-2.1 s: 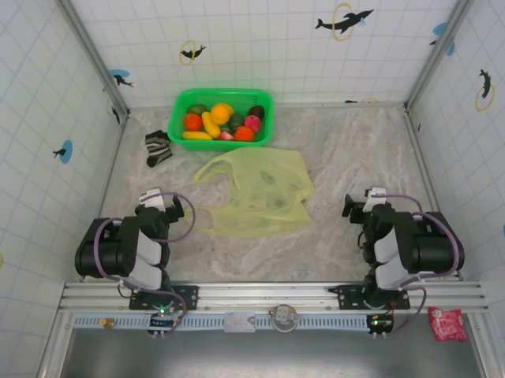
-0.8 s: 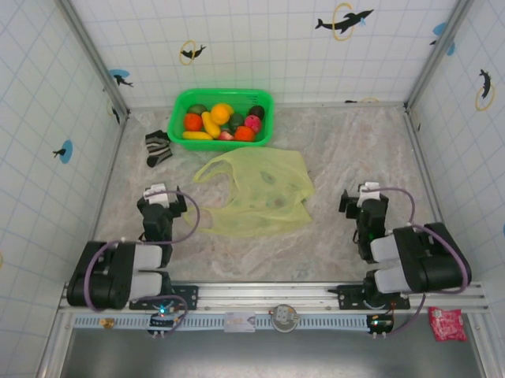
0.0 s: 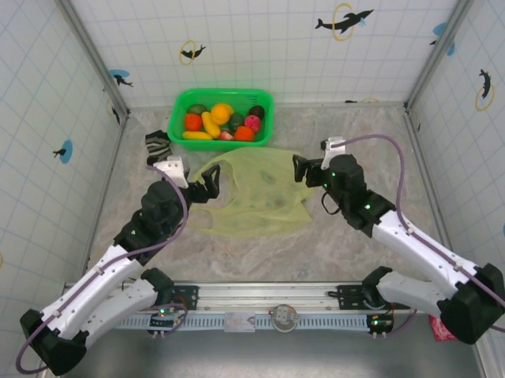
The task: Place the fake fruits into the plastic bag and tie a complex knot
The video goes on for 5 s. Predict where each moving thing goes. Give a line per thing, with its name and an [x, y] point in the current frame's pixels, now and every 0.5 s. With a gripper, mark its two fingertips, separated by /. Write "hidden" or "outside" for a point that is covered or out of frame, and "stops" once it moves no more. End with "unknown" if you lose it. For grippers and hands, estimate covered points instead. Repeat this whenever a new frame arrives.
yellow-green plastic bag: [259, 193] [259, 193] [259, 193] [260, 193] [264, 194] [279, 190] [294, 186] [293, 185] [292, 183] [289, 178] [287, 177]
robot's left gripper: [190, 167]/[217, 166] [192, 186]/[219, 185] [190, 186]/[217, 185] [191, 187]/[218, 187] [191, 187]/[218, 187] [195, 189]/[220, 190] [196, 188]/[221, 189] [196, 189]/[221, 190] [203, 193]/[226, 197] [224, 187]/[243, 201] [245, 181]/[260, 200]
robot's right gripper: [294, 157]/[323, 154] [297, 201]/[313, 202] [318, 204]/[320, 204] [299, 198]/[313, 200] [306, 204]/[309, 205] [332, 180]/[346, 180] [281, 179]/[302, 170] [275, 177]/[281, 173] [276, 164]/[276, 164] [291, 161]/[291, 161] [288, 157]/[288, 157]

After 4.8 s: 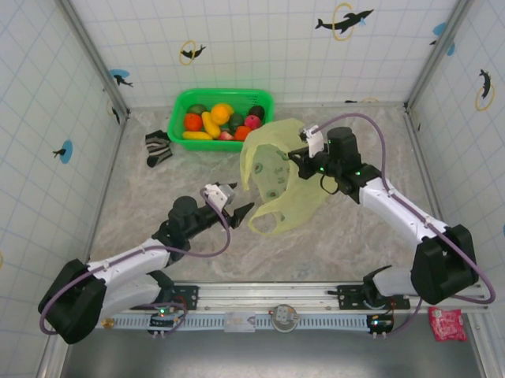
yellow-green plastic bag: [287, 174] [287, 181] [287, 180] [287, 183] [287, 184] [289, 188] [283, 195] [274, 198] [263, 205] [241, 209] [226, 204]
green basket of fake fruits: [221, 119] [221, 119] [221, 119] [221, 119] [221, 119] [221, 119] [221, 119] [221, 119] [242, 121] [311, 128] [351, 158]
red-orange fake tangerine: [245, 135] [245, 135] [245, 135] [245, 135] [245, 135] [245, 135] [245, 135] [245, 135] [262, 139] [319, 151] [350, 185]
round yellow-orange fake orange: [220, 115] [220, 115] [220, 115] [220, 115] [220, 115] [220, 115] [220, 115] [220, 115] [240, 121] [305, 130] [345, 163]
long yellow fake mango: [211, 125] [211, 125] [211, 125] [211, 125] [211, 125] [211, 125] [211, 125] [211, 125] [228, 127] [293, 128] [335, 151]
robot's left gripper: [237, 185]/[252, 203] [245, 177]/[259, 193] [248, 175]/[259, 188] [252, 180]/[263, 195] [261, 186]/[269, 199] [262, 189]/[262, 189] [243, 191]/[244, 191] [232, 191]/[232, 191] [222, 185]/[222, 185] [194, 172]/[194, 172] [175, 166]/[175, 166]
robot's right gripper: [289, 155]/[289, 155] [286, 157]/[286, 157] [285, 157]/[285, 157] [283, 159]/[283, 159] [282, 160]/[282, 160] [281, 162]/[281, 162] [276, 133]/[287, 132] [265, 127]/[275, 132] [277, 130]/[279, 132] [343, 153]/[345, 155] [368, 197]/[368, 200]

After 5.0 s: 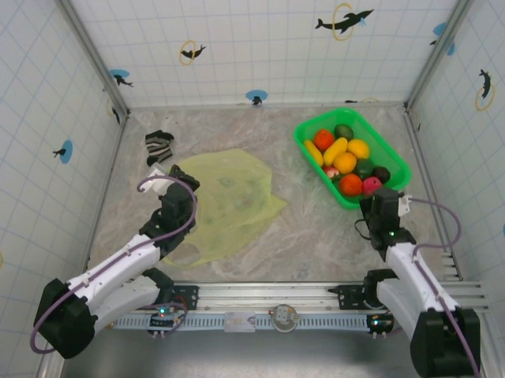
yellow-green plastic bag: [226, 204] [227, 201] [229, 198] [230, 196] [240, 190] [266, 176] [260, 179] [260, 180] [260, 162] [267, 168] [277, 180]
robot's left gripper: [175, 166]/[176, 166] [180, 157]/[180, 157] [185, 154]/[185, 154] [192, 151]/[192, 151] [206, 149]/[206, 149] [232, 172]/[232, 172] [236, 182]/[236, 182] [238, 185]/[238, 185] [226, 190]/[226, 190] [226, 187]/[226, 187] [252, 190]/[252, 190]
robot's right gripper: [367, 196]/[368, 199] [366, 203]/[374, 220] [354, 199]/[355, 199] [321, 192]/[321, 192] [269, 187]/[269, 187] [270, 146]/[274, 145] [259, 180]/[274, 170] [239, 182]/[253, 171] [266, 144]/[267, 144] [267, 140]/[267, 140] [268, 149]/[274, 145]

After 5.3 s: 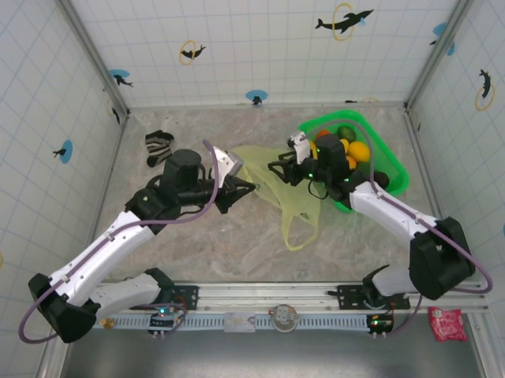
yellow-green plastic bag: [282, 184] [276, 191] [276, 191] [274, 191] [272, 191] [267, 191] [262, 192] [263, 185] [269, 172] stops
red-orange fake tangerine: [346, 189] [346, 189] [346, 189] [346, 188] [344, 186] [296, 170] [250, 185] [244, 177] [262, 170] [276, 170] [276, 169]
robot's left gripper: [253, 187]/[253, 187] [253, 186]/[253, 186] [251, 188]/[251, 188] [251, 187]/[251, 187] [249, 188]/[249, 188] [244, 190]/[244, 190] [242, 193]/[242, 193] [244, 192]/[244, 192] [238, 186]/[238, 186] [242, 181]/[242, 182] [258, 212]/[258, 212]
robot's right gripper: [269, 165]/[278, 158] [311, 149]/[326, 149] [336, 172]/[357, 179] [337, 181]/[357, 188] [342, 175]/[359, 182] [287, 163]/[301, 164] [232, 181]/[243, 178] [226, 175]/[242, 169] [259, 158]/[280, 153] [263, 156]/[284, 152] [260, 159]/[279, 156]

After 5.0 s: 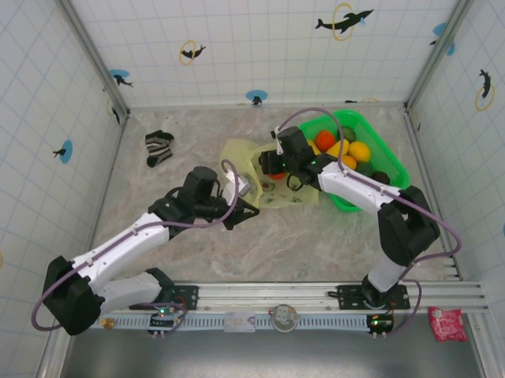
yellow-green plastic bag: [268, 174] [268, 173] [270, 183] [271, 187] [277, 184] [279, 183] [276, 185] [275, 186] [271, 185] [269, 181] [267, 178]
round yellow-orange fake orange: [344, 165] [344, 165] [344, 165] [344, 165] [345, 166] [348, 164] [339, 159] [282, 176] [267, 200] [260, 177] [265, 180]
robot's left gripper: [258, 212]/[258, 212] [258, 203]/[258, 203] [259, 200]/[259, 200] [260, 201]/[260, 201] [258, 199]/[258, 199] [257, 200]/[257, 201] [255, 202]/[255, 202] [252, 206]/[252, 206] [249, 211]/[250, 211] [247, 219]/[247, 219] [245, 213]/[245, 213]
robot's right gripper: [260, 159]/[280, 156] [260, 160]/[267, 159] [255, 158]/[259, 158] [323, 140]/[339, 145] [340, 155]/[354, 169] [340, 159]/[350, 173] [340, 146]/[352, 158] [270, 184]/[282, 178] [257, 211]/[269, 202] [255, 178]/[272, 172] [243, 182]/[263, 175]

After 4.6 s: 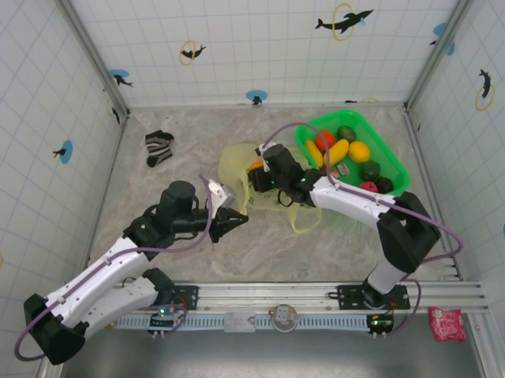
round yellow-orange fake orange: [259, 172] [266, 182] [273, 186] [280, 189] stops
long yellow fake mango: [335, 153] [335, 153] [335, 153] [335, 153] [335, 153] [337, 153] [340, 155] [316, 162] [285, 171] [262, 201] [256, 178]
robot's right gripper: [250, 175]/[267, 169] [245, 182]/[265, 175] [257, 185]/[268, 180] [295, 151]/[309, 151] [332, 147]/[346, 158] [333, 147]/[344, 158] [333, 149]/[341, 158] [336, 130]/[344, 136] [279, 172]/[286, 169] [256, 206]/[264, 200] [249, 179]/[264, 172]

